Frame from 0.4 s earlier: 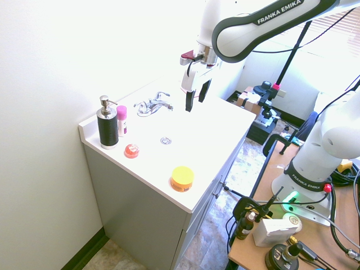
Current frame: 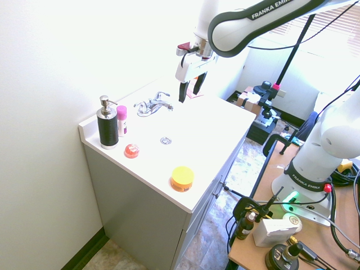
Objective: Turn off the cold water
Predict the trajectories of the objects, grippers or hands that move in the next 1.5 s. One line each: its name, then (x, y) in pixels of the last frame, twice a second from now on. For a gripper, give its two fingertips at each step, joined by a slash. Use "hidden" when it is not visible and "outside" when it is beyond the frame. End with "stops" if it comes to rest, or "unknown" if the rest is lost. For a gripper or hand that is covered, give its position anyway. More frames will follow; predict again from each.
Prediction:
robot gripper: (181, 102)/(195, 94) (168, 93)/(182, 85) (168, 97)/(182, 89) (169, 95)/(183, 88)

